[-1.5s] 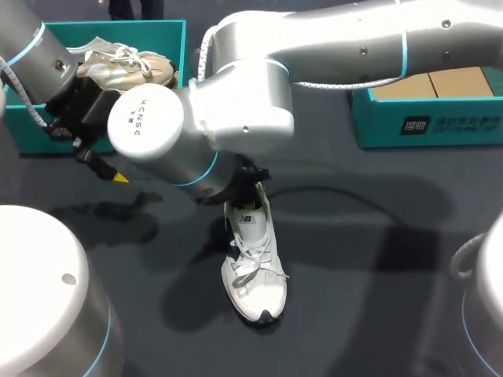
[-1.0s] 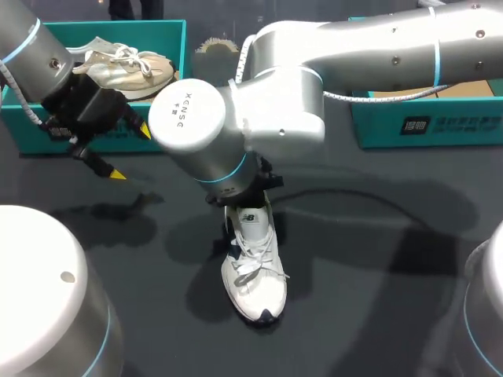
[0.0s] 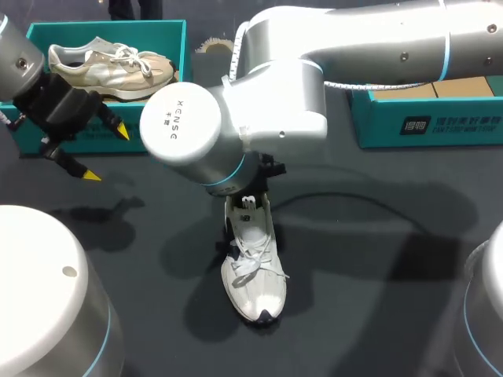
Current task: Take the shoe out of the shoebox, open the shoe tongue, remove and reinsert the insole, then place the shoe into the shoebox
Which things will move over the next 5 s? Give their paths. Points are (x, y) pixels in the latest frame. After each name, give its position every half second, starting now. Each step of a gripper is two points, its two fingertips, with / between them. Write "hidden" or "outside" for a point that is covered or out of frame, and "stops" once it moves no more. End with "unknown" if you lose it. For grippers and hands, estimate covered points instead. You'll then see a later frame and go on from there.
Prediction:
robot's right gripper: (259, 193)/(259, 193) (256, 198)/(256, 198) (253, 207)/(253, 207) (248, 206)/(248, 206) (255, 200)/(255, 200) (254, 210)/(254, 210) (246, 212)/(246, 212) (246, 210)/(246, 210) (248, 214)/(248, 214) (243, 217)/(244, 217) (245, 210)/(246, 210)

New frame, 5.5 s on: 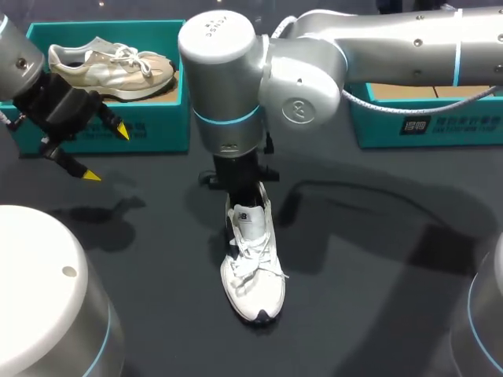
robot's right gripper: (242, 214)/(244, 214) (237, 219)/(251, 218) (227, 218)/(265, 216) (228, 218)/(270, 216) (233, 216)/(274, 213) (239, 215)/(270, 211) (238, 215)/(272, 211) (235, 219)/(272, 214) (234, 223)/(273, 217) (234, 229)/(272, 222) (231, 240)/(269, 235)

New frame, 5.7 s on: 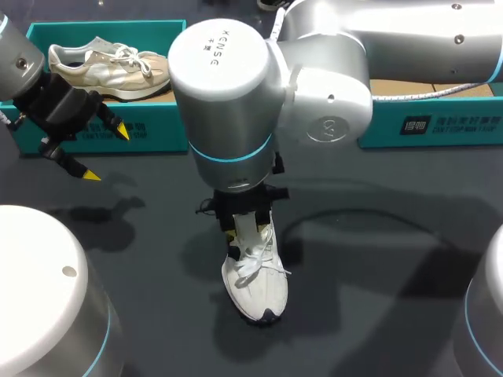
robot's right gripper: (234, 233)/(254, 229) (240, 227)/(249, 226) (245, 226)/(251, 225) (248, 228)/(256, 227) (249, 220)/(261, 218) (253, 206)/(271, 197) (243, 179)/(269, 150) (251, 174)/(275, 142) (253, 181)/(260, 144) (240, 177)/(244, 140) (238, 183)/(239, 147)

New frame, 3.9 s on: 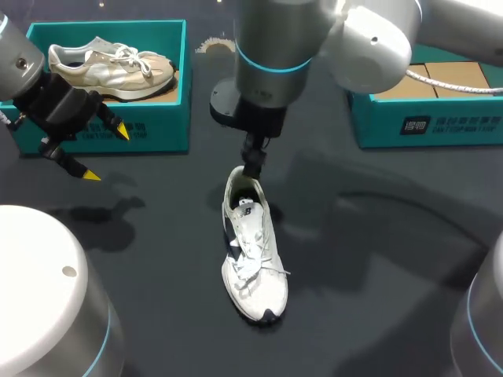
white sneaker: (254, 246) (254, 246) (254, 246) (254, 246) (254, 246) (254, 246) (254, 246) (254, 248) (252, 241) (248, 218) (246, 199)
robot's right gripper: (252, 180)/(262, 142) (243, 177)/(248, 140) (239, 183)/(240, 146) (239, 184)/(239, 149) (243, 189)/(242, 160) (244, 194)/(242, 169) (245, 197)/(244, 177) (243, 200)/(240, 180) (241, 193)/(241, 189) (243, 169)/(243, 165) (248, 132)/(249, 127)

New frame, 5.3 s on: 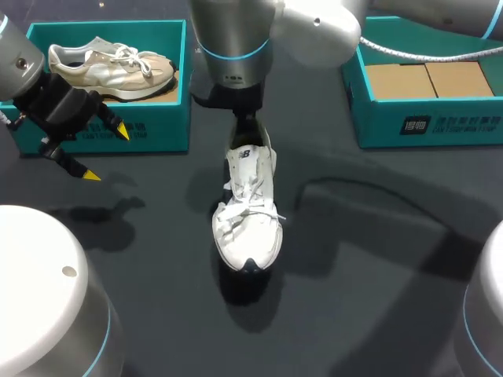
white sneaker: (249, 196) (279, 114) (284, 108) (312, 55) (327, 41) (356, 8) (370, 9) (397, 9) (434, 9) (463, 14) (477, 18)
robot's right gripper: (251, 125)/(251, 120) (285, 48)/(286, 43) (289, 41)/(290, 36) outside outside outside outside outside outside outside outside

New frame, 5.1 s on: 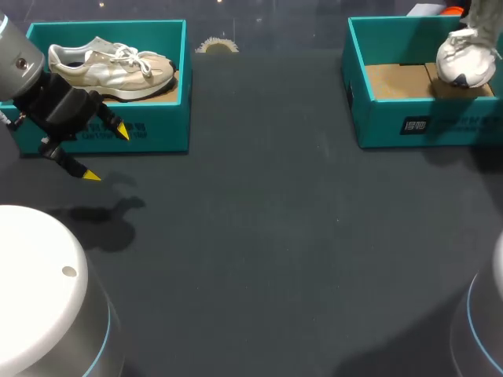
white sneaker: (479, 18) (469, 30) (468, 26) (464, 33) (464, 35) (460, 36) (458, 42) (457, 48) (452, 60) (447, 72) (443, 79)

